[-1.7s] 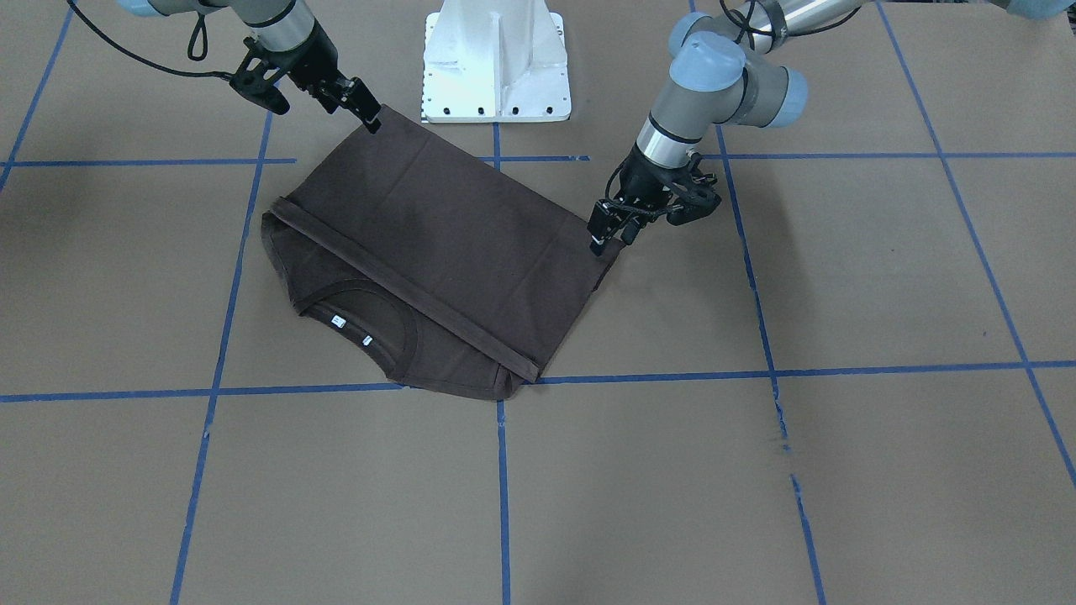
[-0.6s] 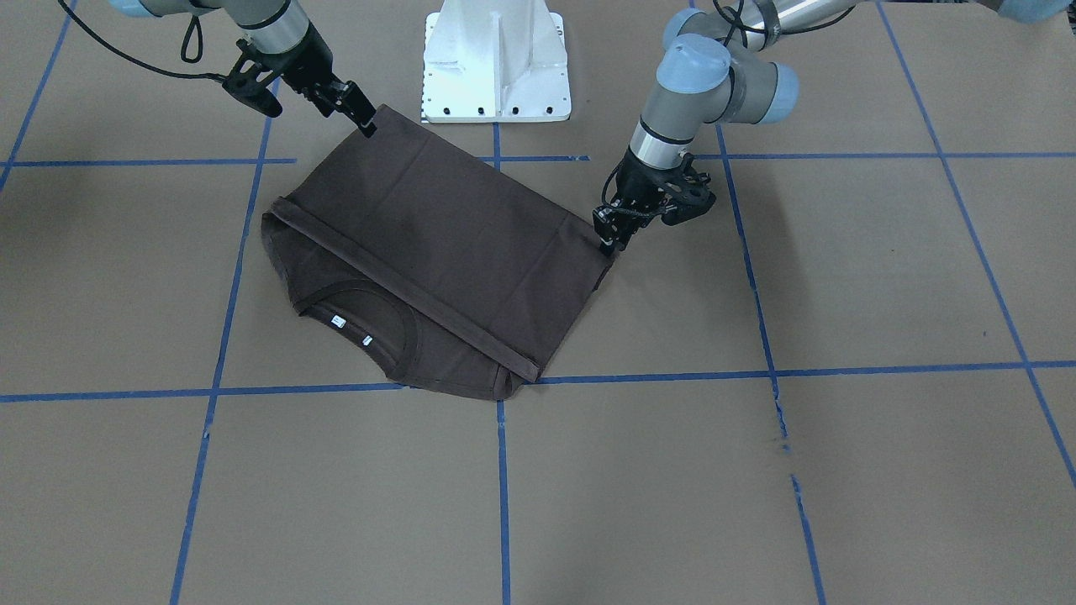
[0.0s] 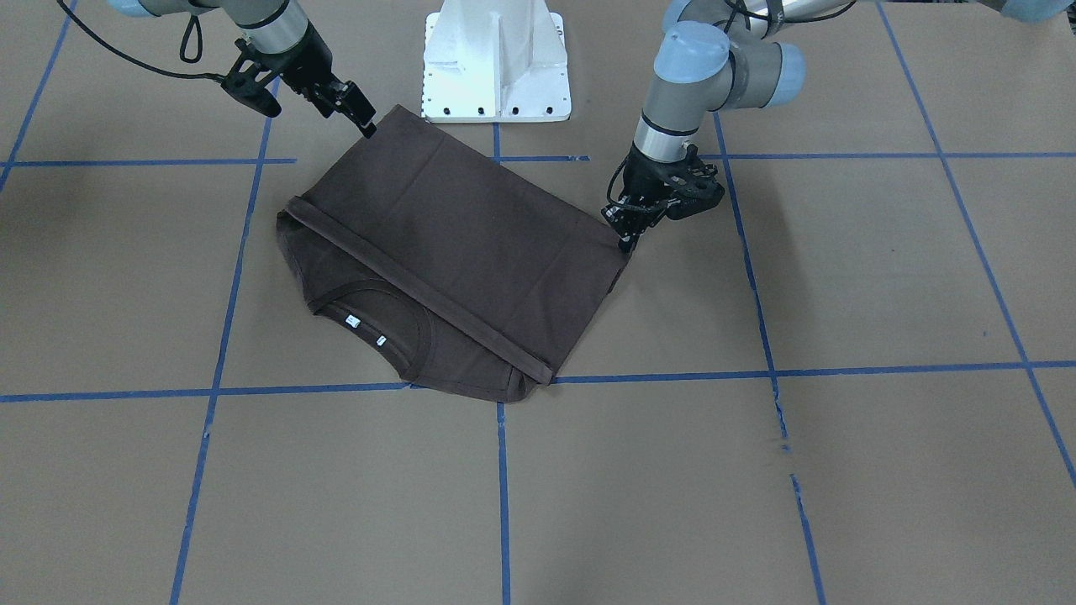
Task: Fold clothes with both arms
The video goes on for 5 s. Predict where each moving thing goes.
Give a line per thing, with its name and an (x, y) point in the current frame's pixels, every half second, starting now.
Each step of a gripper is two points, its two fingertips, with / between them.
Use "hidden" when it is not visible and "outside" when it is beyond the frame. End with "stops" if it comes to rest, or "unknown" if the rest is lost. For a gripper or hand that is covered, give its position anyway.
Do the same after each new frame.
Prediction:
dark brown T-shirt: (449, 257) (472, 295) (495, 333) (508, 355) stops
robot's left gripper: (625, 252)/(623, 253) (643, 340)/(641, 340) (629, 470)/(624, 473) (629, 459)/(600, 469) (677, 369)/(629, 378) (686, 356)/(639, 363) (688, 355)/(640, 363) (684, 351)/(637, 358) (680, 341)/(632, 347) stops
robot's right gripper: (371, 135)/(332, 116) (377, 140)/(340, 123) (374, 154)/(338, 137) (399, 178)/(362, 164) (448, 200)/(397, 190) (459, 203)/(404, 205) (440, 205)/(387, 210) (375, 204)/(319, 210) (394, 204)/(337, 205) (434, 217)/(392, 200) (434, 222)/(407, 206)

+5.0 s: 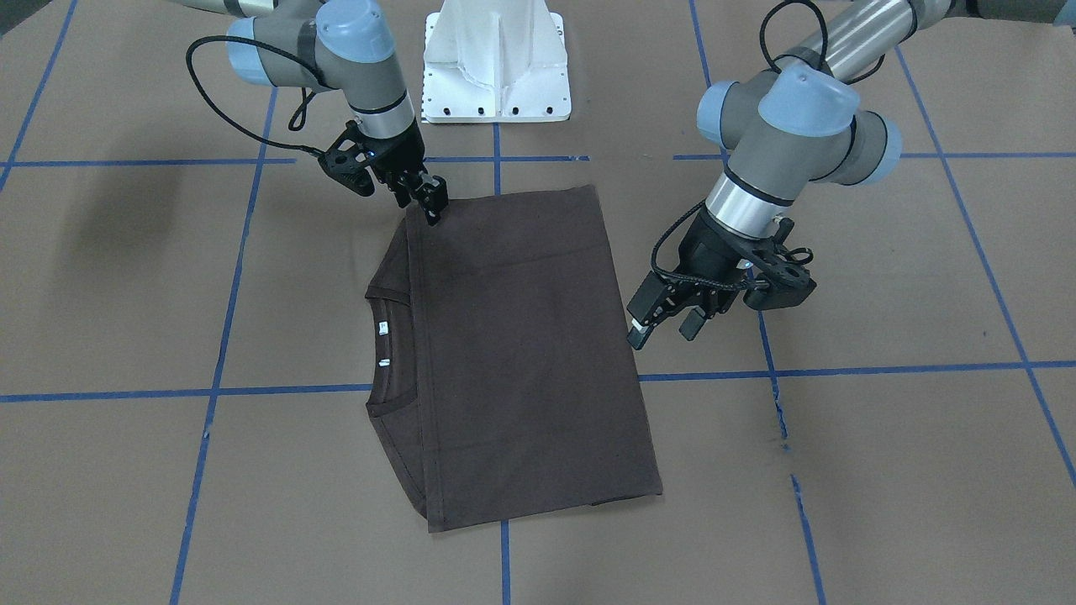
dark brown T-shirt: (508, 355) (508, 355) (508, 355) (508, 355) (508, 355) (507, 353) (505, 350) (504, 346) (500, 339) (495, 328) (491, 318)
robot's left gripper: (683, 340)/(634, 347) (684, 340)/(635, 347) (684, 340)/(636, 348) (684, 340)/(636, 348) (686, 339)/(639, 348) (683, 327)/(639, 337) (633, 223)/(596, 231) (608, 189)/(574, 198) (602, 186)/(571, 195) (594, 192)/(580, 196) (581, 179)/(580, 179)
robot's right gripper: (434, 222)/(407, 206) (433, 225)/(406, 209) (433, 227)/(407, 211) (432, 228)/(409, 214) (424, 224)/(419, 220) (426, 216)/(424, 214) (428, 203)/(425, 202) (427, 198)/(425, 197) (427, 198)/(425, 196) (427, 196)/(425, 194) (424, 186)/(421, 185)

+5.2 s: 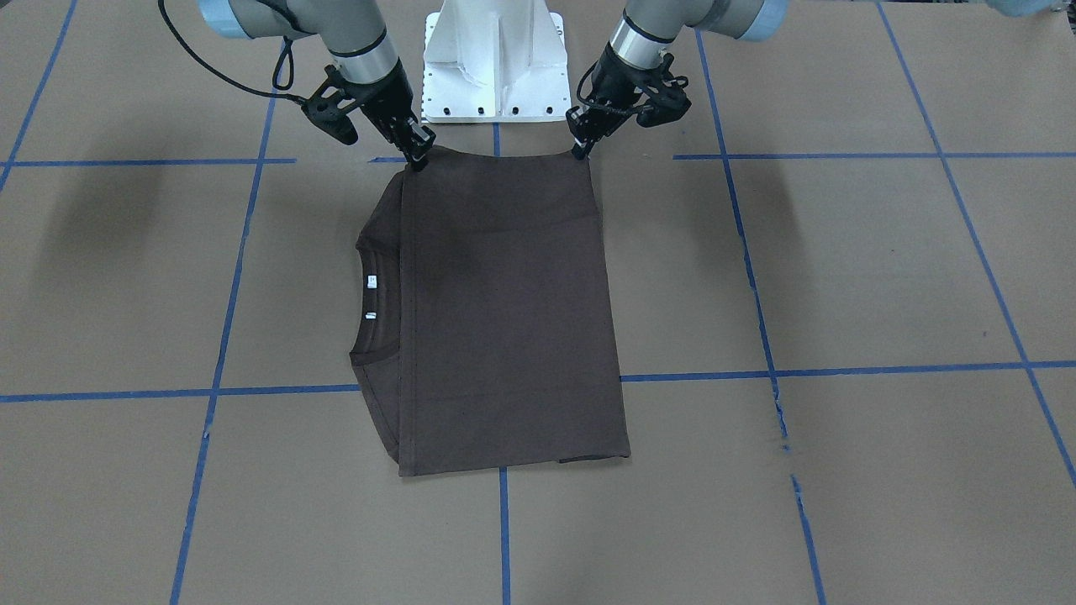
dark brown T-shirt: (489, 314) (487, 316) (486, 323) (486, 343) (486, 363) stops
robot's left gripper: (577, 160)/(576, 160) (569, 146)/(568, 146) (578, 221)/(577, 221) (602, 340)/(600, 341) (667, 437)/(626, 449) (741, 387)/(683, 385) (992, 371)/(918, 349) outside outside outside outside
robot's right gripper: (420, 170)/(418, 168) (412, 163)/(410, 161) (403, 246)/(400, 244) (414, 352)/(412, 350) (394, 477)/(368, 449) (297, 468)/(256, 432) (47, 440)/outside outside outside outside outside

